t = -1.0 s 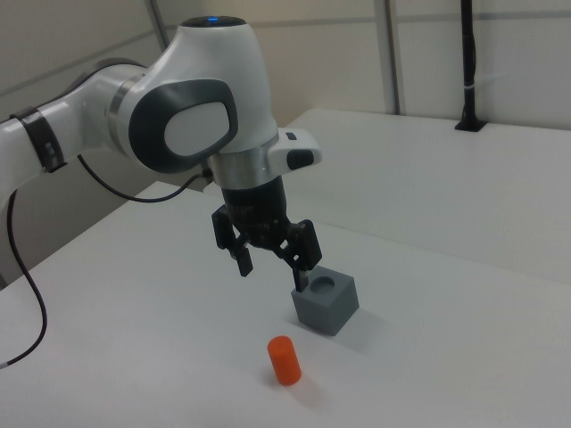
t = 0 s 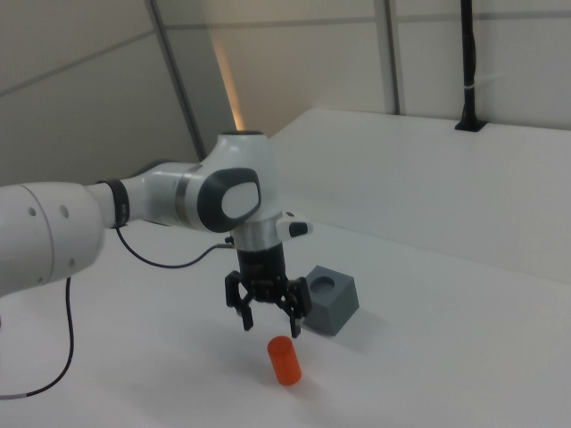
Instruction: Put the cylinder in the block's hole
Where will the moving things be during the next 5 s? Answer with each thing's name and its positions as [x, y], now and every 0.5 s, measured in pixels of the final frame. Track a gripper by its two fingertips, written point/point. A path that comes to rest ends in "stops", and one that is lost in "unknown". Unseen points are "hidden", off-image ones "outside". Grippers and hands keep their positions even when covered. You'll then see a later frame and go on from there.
orange cylinder: [285, 360] [284, 360] [283, 360] [293, 333] [304, 295] [313, 265] [312, 268] [312, 270] [313, 272] [316, 273] [319, 274]
gripper: [295, 335]/[251, 329] [297, 361]/[254, 354] [290, 358]/[264, 355] [299, 330]/[276, 328] [319, 278]/[297, 273] [317, 268]/[296, 262] [322, 273]/[302, 268] [315, 271]/[294, 266] [320, 270]/[290, 263] [323, 258]/[283, 249] [315, 273]/[273, 258]

